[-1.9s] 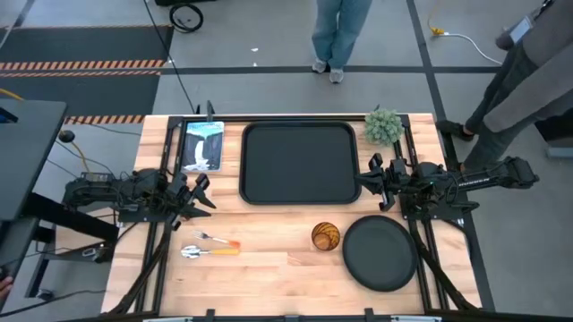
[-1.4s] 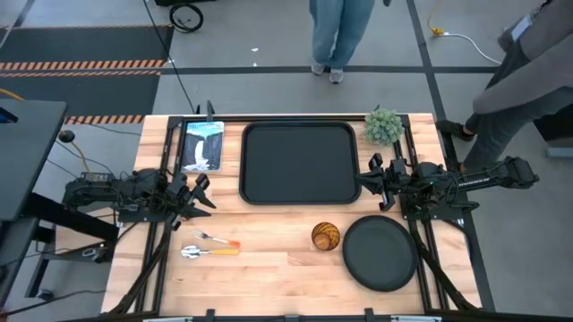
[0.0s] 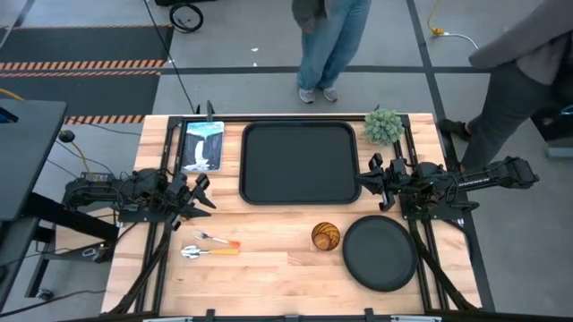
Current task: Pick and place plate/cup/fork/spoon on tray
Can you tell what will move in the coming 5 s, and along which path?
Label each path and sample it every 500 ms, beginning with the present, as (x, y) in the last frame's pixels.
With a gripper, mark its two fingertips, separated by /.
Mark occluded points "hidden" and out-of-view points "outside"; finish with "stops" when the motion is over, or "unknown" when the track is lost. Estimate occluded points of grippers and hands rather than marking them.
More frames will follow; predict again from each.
robot's left gripper: (216, 208)/(211, 215) (216, 208)/(211, 215) (213, 197)/(208, 203) (216, 178)/(213, 184) (223, 171)/(222, 177) (242, 178)/(241, 183) (268, 185)/(269, 193) (293, 202)/(294, 210) (306, 216)/(309, 227) (310, 214)/(315, 223) (312, 220)/(319, 227)
robot's right gripper: (354, 177)/(354, 177) (354, 177)/(354, 177) (359, 170)/(359, 169) (358, 174)/(358, 174) (351, 176)/(350, 176) (347, 180)/(347, 179) (346, 182)/(346, 181) (346, 183)/(345, 183) (346, 185)/(346, 185) (345, 192)/(345, 191) (346, 192)/(346, 192)

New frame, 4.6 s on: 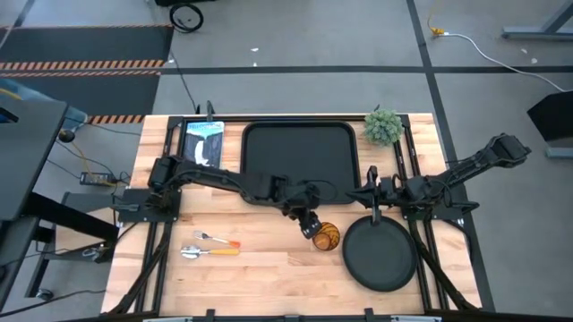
robot's left gripper: (311, 214)/(316, 222) (314, 221)/(322, 228) (323, 222)/(330, 228) (330, 226)/(335, 233) (335, 232)/(340, 240) (318, 227)/(324, 234) (313, 221)/(323, 233) (312, 223)/(321, 234) (311, 224)/(318, 233) stops

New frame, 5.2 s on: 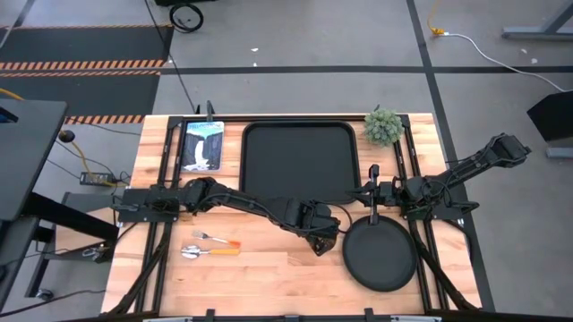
amber patterned cup: (322, 236) (320, 238) (310, 223) (295, 176) (275, 141) (271, 133) (269, 134) (265, 133) (261, 131) stops
robot's left gripper: (314, 226)/(315, 229) (313, 226)/(313, 227) (304, 210)/(305, 211) (293, 164)/(293, 164) (267, 120)/(267, 121) (274, 116)/(274, 116) (262, 120)/(263, 120) (256, 118)/(256, 119) (254, 118)/(255, 119) (252, 117)/(257, 121) (250, 112)/(256, 118)

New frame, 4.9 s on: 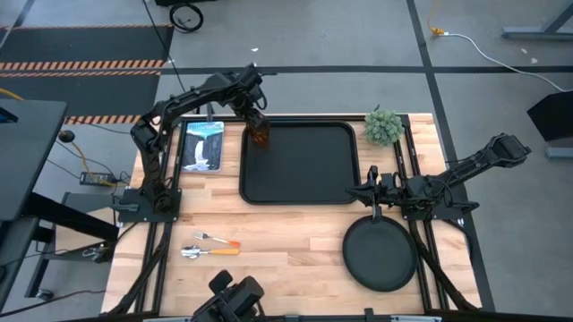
robot's left gripper: (250, 114)/(256, 120) (248, 133)/(254, 139) (242, 182)/(248, 190) (235, 215)/(241, 222) (235, 230)/(244, 235) (287, 227)/(294, 234) (309, 209)/(313, 219) (308, 218)/(310, 229) (307, 229)/(309, 240) (302, 242)/(303, 253) (300, 248)/(300, 259)
robot's right gripper: (346, 190)/(346, 190) (346, 191)/(346, 190) (346, 191)/(346, 190) (346, 194)/(346, 193) (346, 195)/(346, 195) (345, 203)/(345, 202) (336, 207)/(336, 206) (347, 208)/(347, 206) (369, 221)/(368, 215) (376, 214)/(375, 209) (380, 218)/(379, 212)

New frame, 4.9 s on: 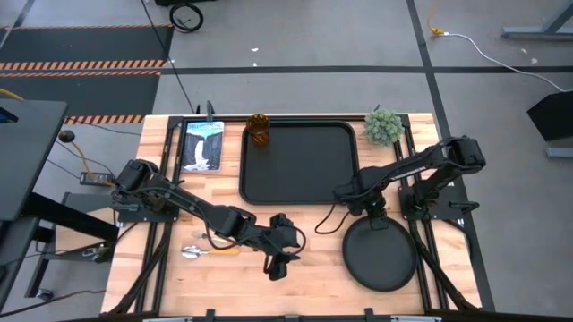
amber patterned cup: (259, 131) (259, 131) (259, 131) (259, 131) (259, 131) (259, 131) (259, 131) (259, 131) (259, 131) (260, 132) (279, 131)
robot's left gripper: (300, 248)/(300, 259) (300, 248)/(300, 259) (300, 246)/(300, 258) (279, 195)/(282, 205) (254, 147)/(260, 155) (238, 121)/(246, 125) (242, 116)/(250, 119) (245, 120)/(252, 122) (249, 122)/(254, 123) (251, 122)/(252, 122) (260, 125)/(261, 125)
robot's right gripper: (380, 217)/(379, 212) (380, 219)/(379, 214) (379, 219)/(379, 216) (388, 219)/(387, 213) (362, 206)/(361, 200) (338, 207)/(338, 200) (333, 214)/(333, 207) (332, 214)/(332, 207) (332, 214)/(331, 207) (332, 214)/(331, 207) (337, 211)/(337, 204)

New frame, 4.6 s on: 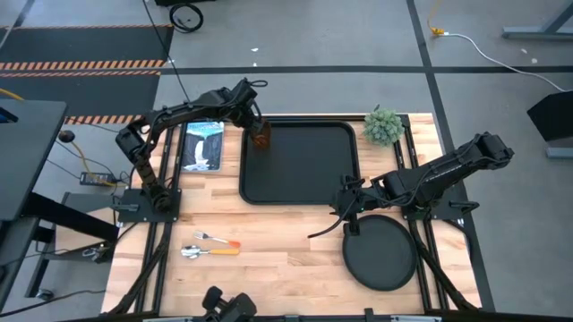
amber patterned cup: (260, 132) (284, 130) (308, 128) (321, 126) (320, 130) (317, 134) stops
robot's left gripper: (252, 123)/(252, 123) (265, 122)/(266, 122) (298, 115)/(299, 115) (318, 116)/(319, 117) (315, 116)/(315, 116) (312, 122)/(312, 123) (313, 121)/(314, 122) (312, 121)/(316, 123) (309, 123)/(312, 127) (303, 139)/(305, 144) (310, 136)/(312, 140)

